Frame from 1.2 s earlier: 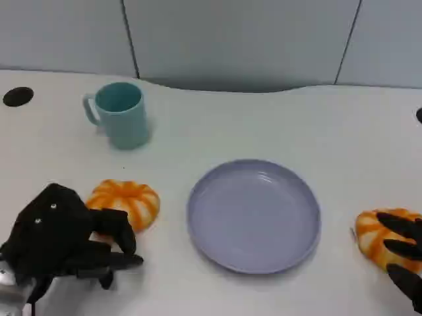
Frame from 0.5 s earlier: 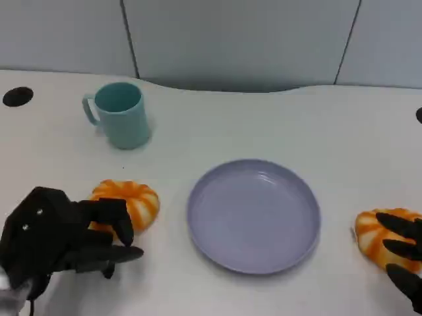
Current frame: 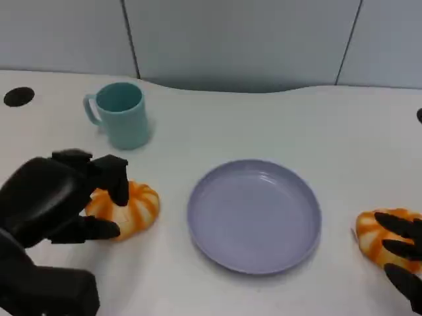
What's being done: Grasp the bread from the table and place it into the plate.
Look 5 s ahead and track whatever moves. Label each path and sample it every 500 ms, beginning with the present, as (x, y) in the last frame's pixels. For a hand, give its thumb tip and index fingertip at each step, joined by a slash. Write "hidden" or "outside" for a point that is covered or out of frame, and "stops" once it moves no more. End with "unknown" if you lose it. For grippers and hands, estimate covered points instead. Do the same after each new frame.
orange striped ring bread: (122, 209) (122, 209) (124, 207) (131, 198) (133, 200) (134, 182) (154, 148) (187, 147) (211, 175) (234, 203) (236, 214)
left black robot hand: (118, 231)/(122, 204) (114, 229)/(129, 197) (114, 225)/(138, 188) (124, 216)/(151, 174) (131, 222)/(149, 181) (134, 208)/(139, 166) (152, 180)/(151, 129) (179, 177)/(190, 126) (190, 193)/(221, 155) (201, 209)/(251, 184) (181, 210)/(221, 188)
right black robot hand: (385, 265)/(383, 242) (384, 266)/(382, 243) (383, 268)/(382, 244) (382, 269)/(382, 244) (382, 269)/(382, 244) (382, 269)/(383, 243) (382, 268)/(382, 242) (381, 269)/(381, 242) (380, 270)/(379, 242) stops

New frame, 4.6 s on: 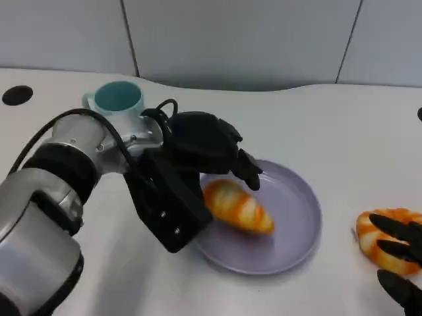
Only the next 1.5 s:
orange striped ring bread: (237, 207) (235, 215) (234, 223) (233, 231)
left black robot hand: (202, 211)/(255, 188) (178, 210)/(216, 188) (153, 209)/(176, 188) (129, 207)/(137, 188)

